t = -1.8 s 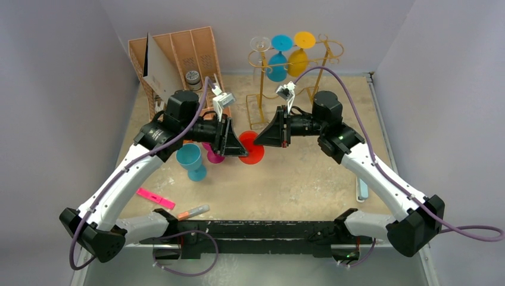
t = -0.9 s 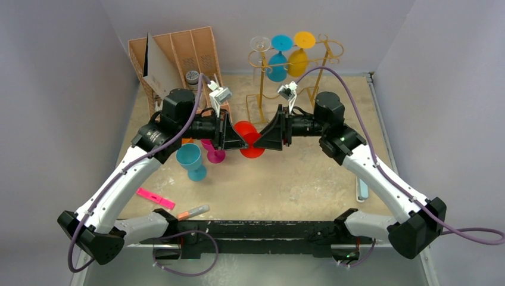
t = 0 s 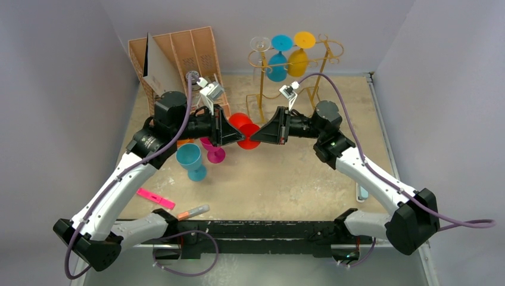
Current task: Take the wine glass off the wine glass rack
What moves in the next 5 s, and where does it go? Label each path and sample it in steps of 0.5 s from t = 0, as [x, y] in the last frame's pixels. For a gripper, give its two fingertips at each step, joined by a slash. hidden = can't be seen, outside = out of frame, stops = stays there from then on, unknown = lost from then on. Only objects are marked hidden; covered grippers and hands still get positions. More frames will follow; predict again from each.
red wine glass: [245, 130] [245, 130] [249, 132] [254, 136] [255, 147] [256, 158] [255, 161] stops
robot's left gripper: [245, 135]/[245, 136] [245, 135]/[246, 135] [244, 133]/[249, 138] [232, 130]/[245, 139] [227, 127]/[242, 137] [240, 132]/[247, 138] [247, 142]/[249, 144] [246, 147]/[246, 147] [246, 145]/[246, 147] [245, 149]/[245, 149] [244, 150]/[244, 150]
robot's right gripper: [250, 137]/[250, 137] [250, 138]/[250, 138] [253, 142]/[253, 141] [259, 153]/[259, 153] [272, 181]/[272, 181] [275, 188]/[275, 188] [274, 187]/[274, 187] [273, 186]/[273, 186] [272, 185]/[272, 185] stops

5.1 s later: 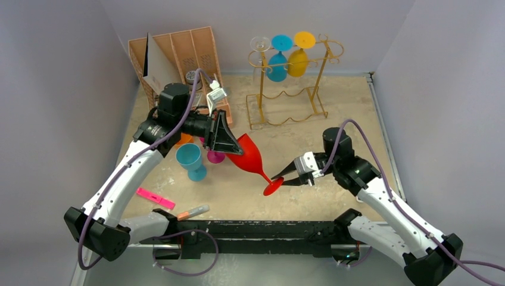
red wine glass: [252, 160] [250, 159] [247, 156] [238, 155] [223, 164] [217, 162] stops
robot's left gripper: [244, 151]/[244, 151] [243, 152]/[243, 152] [241, 151]/[241, 151] [238, 149]/[239, 149] [231, 158]/[232, 158] [226, 156]/[227, 156] [225, 157]/[226, 158] [220, 156]/[232, 160] [214, 143]/[232, 149] [188, 132]/[210, 134] [178, 131]/[201, 132]
robot's right gripper: [273, 185]/[271, 179] [272, 185]/[268, 174] [271, 185]/[267, 167] [270, 176]/[271, 157] [272, 150]/[282, 133] [278, 141]/[293, 130] [286, 141]/[304, 136] [285, 137]/[305, 135] [272, 124]/[291, 122] [243, 91]/[265, 84] [232, 76]/[254, 65]

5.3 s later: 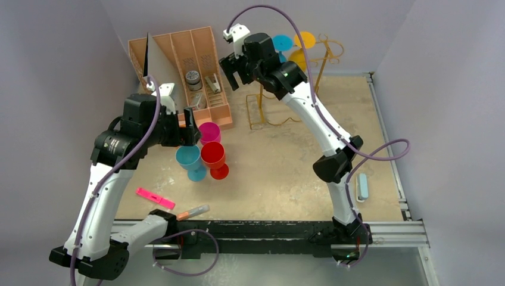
clear wine glass: hidden hidden [260, 61] [260, 61] [260, 61] [260, 61] [260, 61] [264, 69] [274, 82] [284, 91] [283, 90]
gold wire glass rack: [291, 83] [291, 83] [291, 83] [291, 83] [291, 83] [291, 83] [291, 83] [295, 86] [303, 94] [311, 99] [310, 100]
blue wine glass: [279, 60] [279, 60] [279, 60] [279, 60] [279, 60] [279, 60] [279, 60] [282, 65] [291, 74] [298, 80] [297, 81]
yellow wine glass: [300, 56] [300, 56] [300, 56] [300, 56] [300, 56] [300, 56] [300, 56] [302, 59] [308, 65] [314, 69] [313, 68]
robot's left gripper: [177, 134]/[201, 134] [178, 135]/[201, 135] [172, 135]/[196, 134] [168, 135]/[192, 133] [167, 137]/[192, 135] [164, 138]/[189, 136] [159, 139]/[185, 137] [156, 140]/[182, 137] [157, 140]/[183, 136] [161, 138]/[186, 134] [167, 136]/[191, 133]
robot's right gripper: [229, 78]/[249, 63] [227, 81]/[246, 65] [230, 102]/[246, 84] [252, 118]/[275, 114] [252, 124]/[272, 132] [253, 122]/[271, 133] [256, 119]/[272, 130] [265, 130]/[282, 141] [279, 141]/[298, 151] [296, 147]/[316, 156] [292, 148]/[313, 155]

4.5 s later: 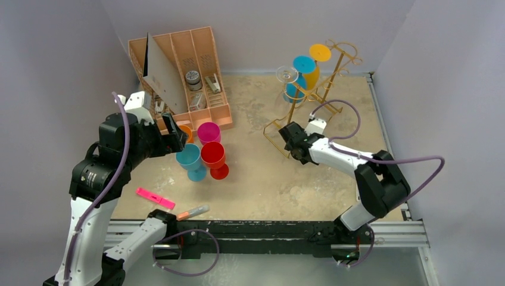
robot's left gripper: [162, 138]/[187, 134] [167, 136]/[192, 133] [170, 135]/[194, 132] [173, 135]/[197, 132] [181, 136]/[204, 135] stops
robot's right gripper: [296, 146]/[317, 155] [291, 149]/[312, 156] [294, 162]/[313, 170] [315, 129]/[334, 131] [282, 93]/[300, 93] [285, 80]/[298, 84] [286, 73]/[299, 77] [285, 72]/[295, 75] [287, 73]/[294, 76] stops

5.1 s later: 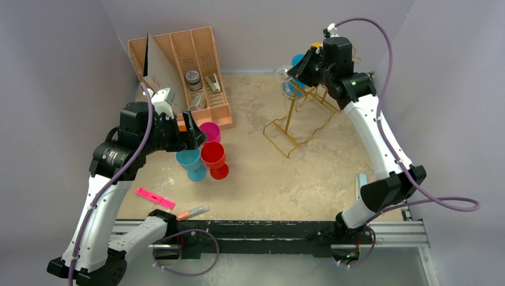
clear wine glass: [284, 89] [284, 88] [282, 85] [280, 83] [277, 80] [273, 77] [265, 73] [254, 82] [250, 101] [252, 125] [256, 135]
robot's left gripper: [184, 138]/[206, 136] [184, 138]/[206, 137] [184, 138]/[206, 137] [184, 138]/[206, 136] [184, 138]/[206, 136] [184, 138]/[206, 137] [184, 136]/[206, 135] [188, 130]/[208, 129] [209, 122]/[222, 123] [228, 124]/[237, 125] [245, 129]/[249, 131]
robot's right gripper: [289, 72]/[291, 73] [291, 72]/[292, 73] [289, 69]/[290, 70] [289, 65]/[289, 66] [286, 63]/[286, 64] [281, 59]/[281, 59] [272, 56]/[272, 57] [259, 68]/[259, 69] [253, 94]/[253, 94] [256, 116]/[256, 116] [259, 124]/[259, 124]

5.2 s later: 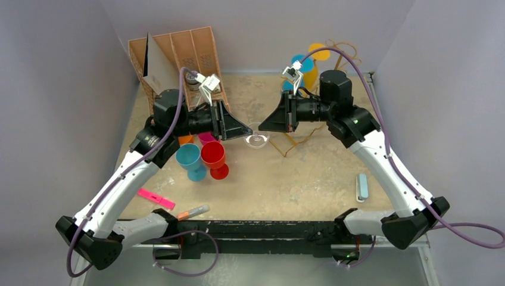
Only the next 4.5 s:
clear wine glass: [257, 137] [257, 139] [255, 139] [250, 137] [248, 136] [247, 135] [247, 133] [249, 132] [248, 132] [242, 132]
robot's left gripper: [249, 129]/[252, 130] [254, 134]/[254, 134] [252, 137]/[253, 137] [249, 136]/[250, 136] [248, 135]/[248, 135] [247, 133]/[247, 134] [247, 132]/[248, 132] [248, 130]/[249, 130] [245, 129]/[250, 131] [231, 128]/[244, 135]
robot's right gripper: [259, 126]/[260, 126] [259, 127]/[259, 127] [259, 139]/[264, 134] [257, 141]/[259, 138] [250, 139]/[251, 138] [249, 139]/[250, 139] [248, 137]/[249, 137] [249, 136]/[249, 136] [249, 137]/[249, 137] [251, 144]/[251, 144]

